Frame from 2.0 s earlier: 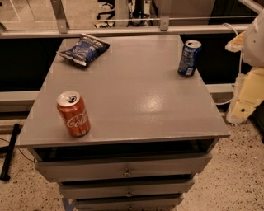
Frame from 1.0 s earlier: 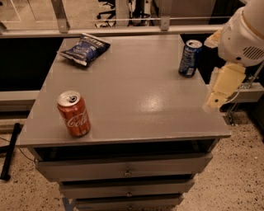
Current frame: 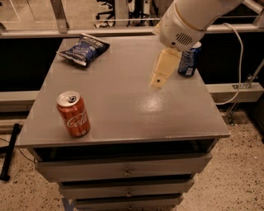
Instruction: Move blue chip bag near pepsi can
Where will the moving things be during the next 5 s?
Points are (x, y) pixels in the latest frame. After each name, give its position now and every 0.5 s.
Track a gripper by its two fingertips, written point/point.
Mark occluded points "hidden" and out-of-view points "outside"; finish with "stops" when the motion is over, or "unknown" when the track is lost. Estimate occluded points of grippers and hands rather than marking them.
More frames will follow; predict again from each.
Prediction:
blue chip bag: (84, 50) (84, 50) (84, 50) (84, 50) (84, 50) (84, 50) (84, 50) (81, 49) (78, 49) (87, 43) (99, 43)
robot gripper with yellow fingers: (154, 88)/(153, 32) (147, 83)/(149, 29) (127, 70)/(137, 23) (106, 60)/(116, 23) (91, 59)/(102, 26) (80, 62)/(91, 31) (74, 66)/(85, 36) (76, 62)/(82, 37) (78, 58)/(79, 38) (88, 48)/(89, 34) (99, 45)/(100, 33)

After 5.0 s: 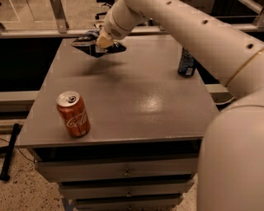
blue chip bag: (99, 43) (112, 48) (125, 50) (139, 52) (152, 53) (158, 53) (160, 54) (161, 54) (159, 58) (157, 62) (157, 62)
robot gripper with yellow fingers: (99, 45)/(100, 33) (112, 49)/(113, 37) (125, 51)/(126, 39) (139, 53)/(141, 40) (153, 54)/(155, 41) (159, 54)/(160, 40) (161, 54)/(162, 41) (162, 54)/(163, 40) (163, 62)/(163, 34) (165, 68)/(165, 24) (171, 66)/(176, 17)

